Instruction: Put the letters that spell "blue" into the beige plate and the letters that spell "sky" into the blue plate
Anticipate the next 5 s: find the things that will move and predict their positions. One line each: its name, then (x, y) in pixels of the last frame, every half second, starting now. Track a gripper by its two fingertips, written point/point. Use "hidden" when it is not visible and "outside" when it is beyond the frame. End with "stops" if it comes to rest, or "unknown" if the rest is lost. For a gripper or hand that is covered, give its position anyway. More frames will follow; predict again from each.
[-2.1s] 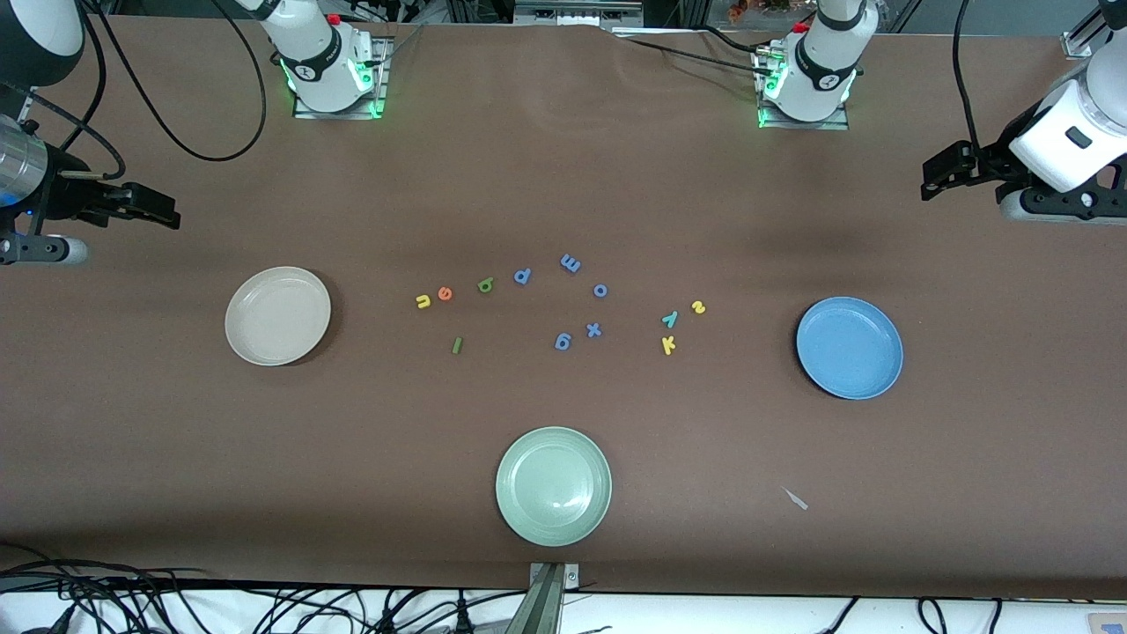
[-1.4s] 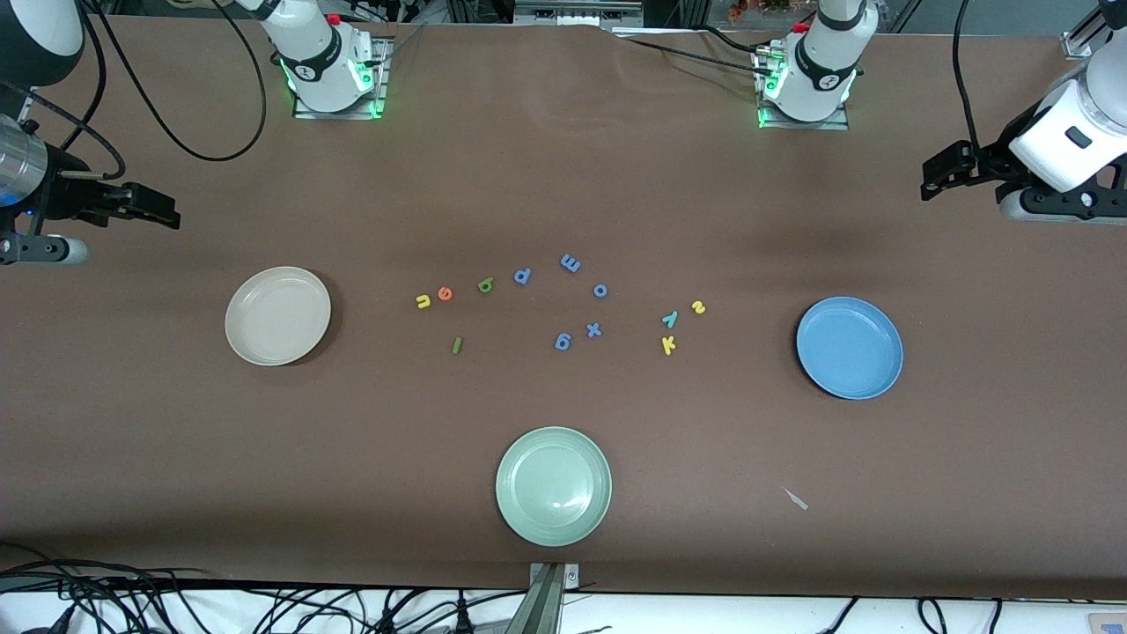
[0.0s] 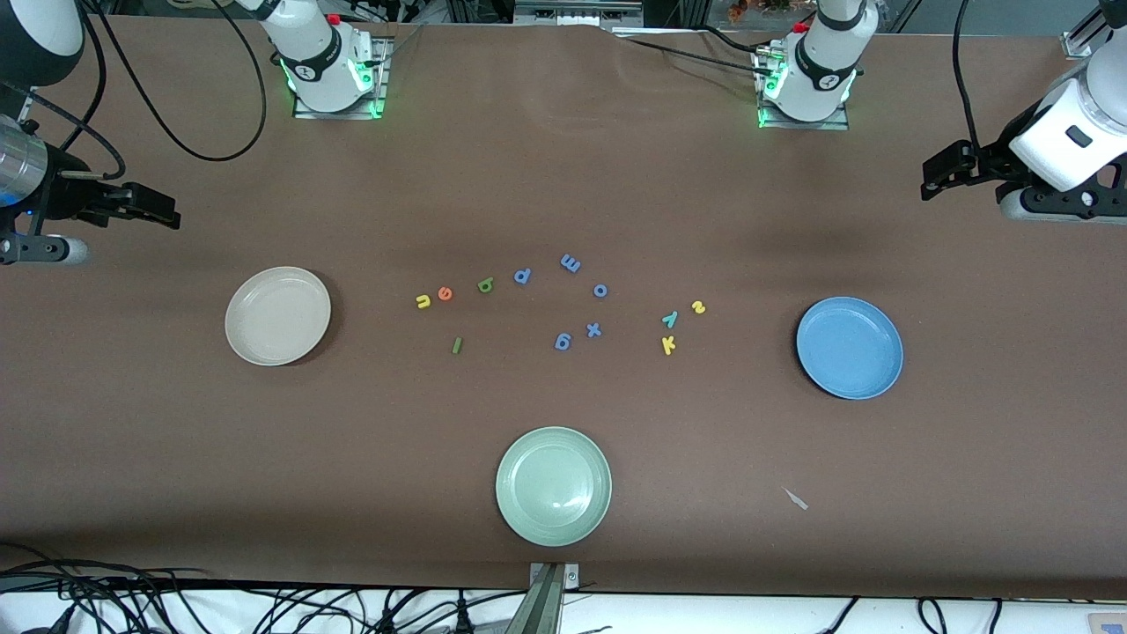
robot's left gripper: (926, 192)/(994, 195) (922, 192)/(990, 195) (833, 207)/(893, 219) (757, 242)/(811, 257) (709, 281)/(755, 296) (699, 281)/(743, 296) (676, 282)/(717, 297) (680, 289)/(718, 302) (676, 299)/(714, 312) (688, 306)/(705, 312) (692, 309)/(706, 315)
robot's right gripper: (110, 221)/(175, 223) (111, 221)/(176, 223) (122, 226)/(186, 227) (207, 257)/(267, 252) (315, 294)/(369, 295) (354, 303)/(403, 307) (382, 307)/(427, 309) (388, 307)/(432, 307) (394, 307)/(429, 307) stops

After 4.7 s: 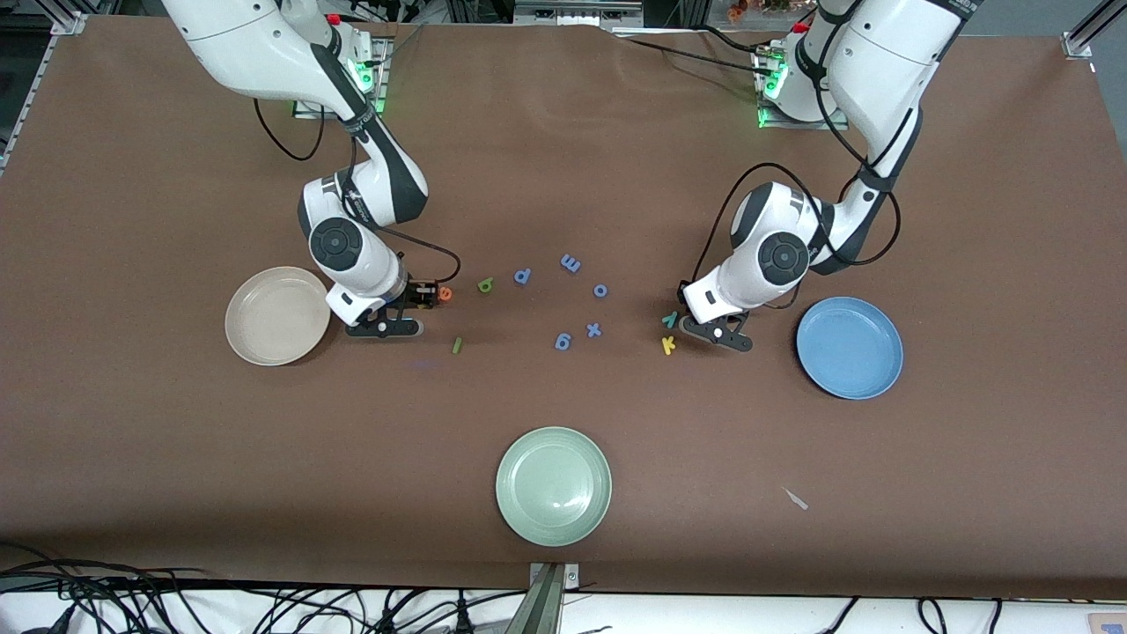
robot's left gripper: (689, 306)/(704, 312) (700, 310)/(714, 315) (778, 314)/(793, 320) (817, 320)/(836, 331) (786, 315)/(815, 333) (684, 288)/(718, 303) (651, 298)/(685, 311) (648, 311)/(682, 323) (654, 314)/(679, 323) (662, 318)/(674, 322) (725, 323)/(737, 328)
robot's right gripper: (397, 306)/(428, 306) (398, 306)/(427, 305) (401, 306)/(428, 305) (403, 306)/(426, 305) (410, 306)/(424, 306) (411, 307)/(424, 306) (375, 313)/(388, 311) (272, 322)/(285, 318) (248, 320)/(283, 308) (288, 319)/(333, 308) (363, 307)/(409, 307)

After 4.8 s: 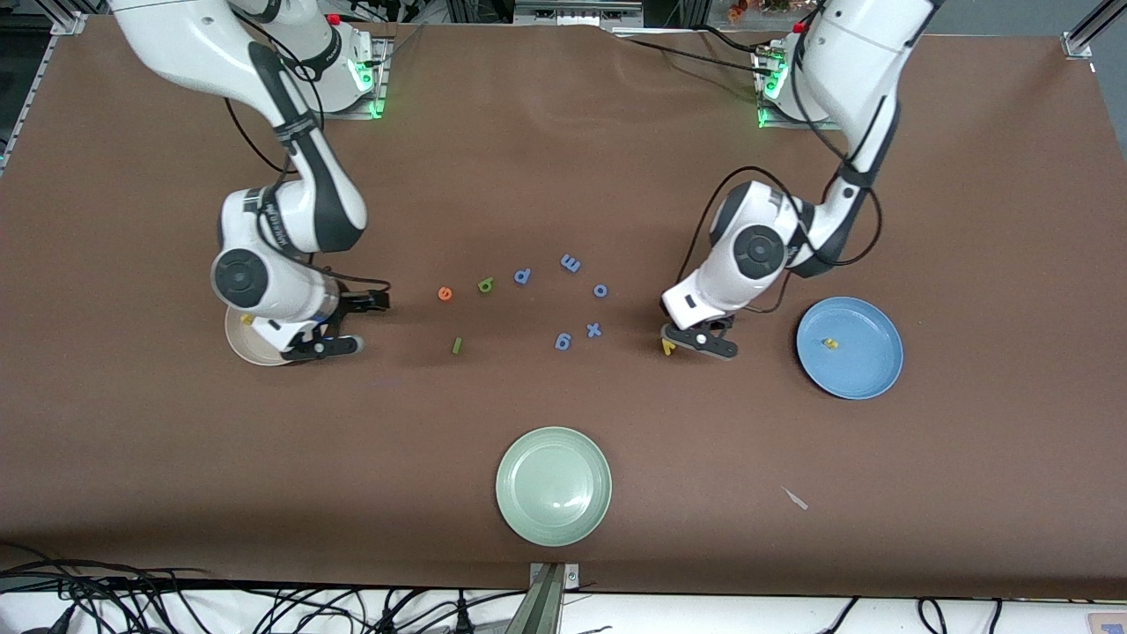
robot's left gripper: (678, 320)/(690, 323) (798, 326)/(810, 332) (825, 322)/(847, 334) (738, 303)/(772, 323) (651, 313)/(687, 322) (651, 334)/(686, 341) (657, 336)/(670, 339) (676, 344)/(687, 346) (778, 331)/(789, 336) (856, 324)/(866, 330) (847, 318)/(878, 338)
robot's right gripper: (333, 313)/(379, 308) (400, 299)/(444, 305) (411, 291)/(453, 300) (418, 287)/(458, 295) (428, 288)/(456, 293) (431, 291)/(455, 295) (432, 293)/(454, 298) (438, 297)/(451, 299) (408, 304)/(422, 305) (301, 305)/(316, 303) (276, 308)/(310, 303)

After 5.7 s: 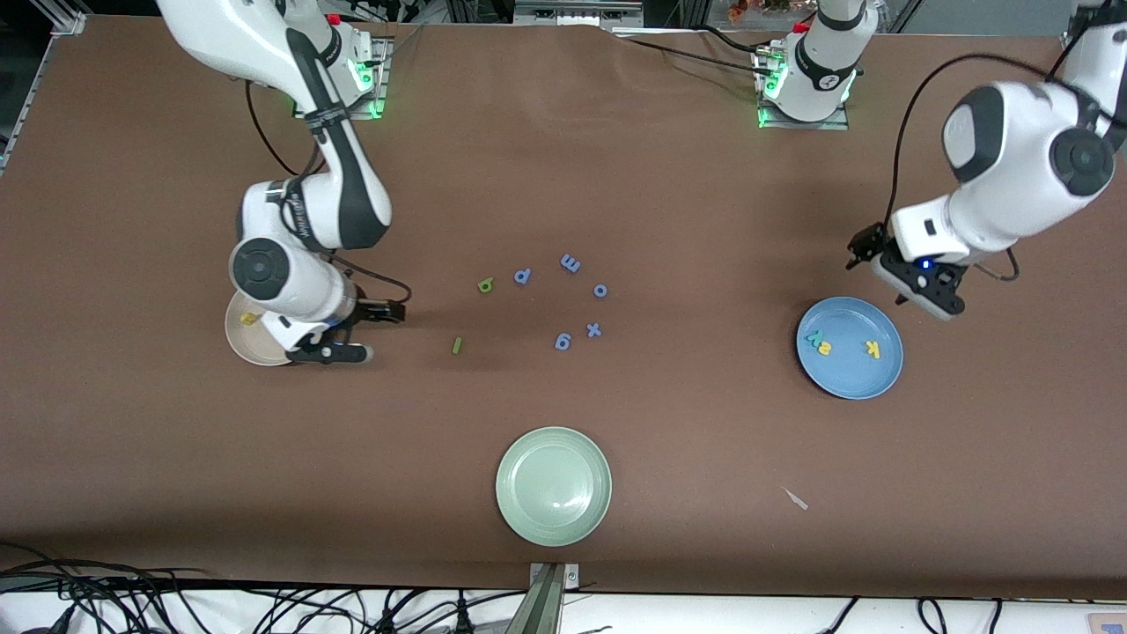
green letter l: (458, 345) (458, 345) hidden hidden hidden hidden hidden hidden (312, 313) hidden hidden
robot's left gripper: (852, 266)/(897, 297) (864, 190)/(919, 221) (886, 153)/(953, 175) (898, 159)/(968, 170) (904, 179)/(974, 186) (905, 181)/(975, 184) (895, 180)/(965, 180) (905, 182)/(977, 183) stops
robot's right gripper: (343, 318)/(391, 319) (404, 328)/(449, 339) (430, 336)/(472, 350) (435, 341)/(469, 353) (455, 348)/(459, 349) (457, 342)/(461, 343) (379, 340)/(383, 340) (294, 318)/(298, 317) (282, 310)/(312, 305) (340, 300)/(387, 301) (405, 287)/(451, 297)

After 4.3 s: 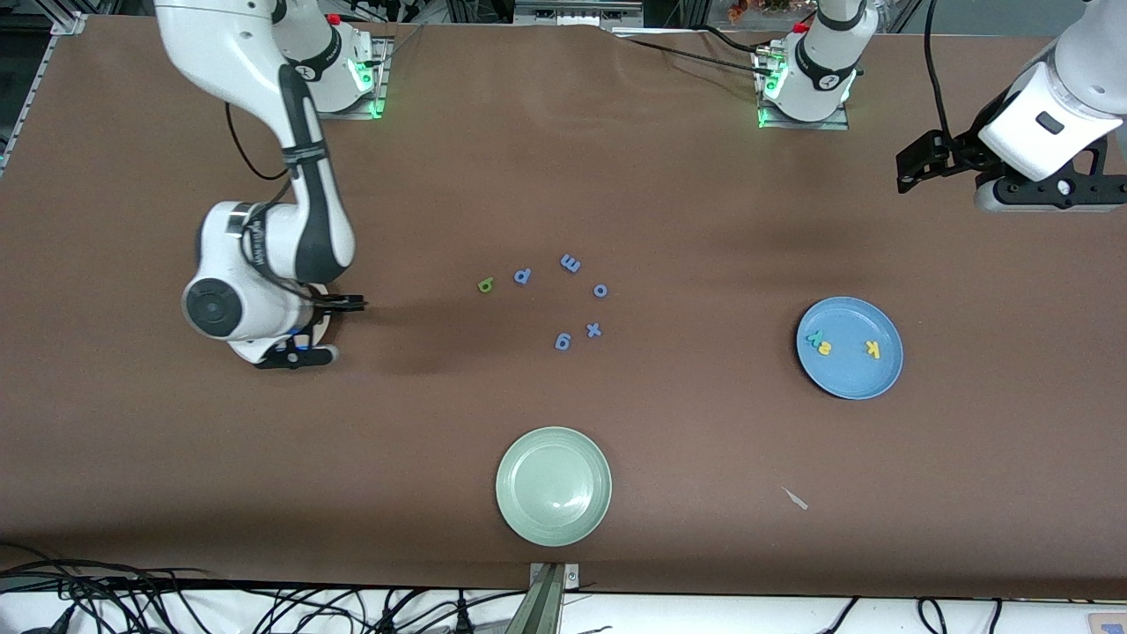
green letter b: (486, 284) hidden hidden hidden (486, 284) (486, 284) (486, 284) (483, 288) (478, 293) (474, 297) (470, 301)
robot's right gripper: (306, 307)/(353, 305) (379, 293)/(426, 299) (432, 281)/(475, 295) (455, 274)/(496, 290) (464, 271)/(503, 287) (468, 272)/(501, 285) (475, 276)/(496, 284) (477, 279)/(494, 286) (479, 284)/(489, 288) stops

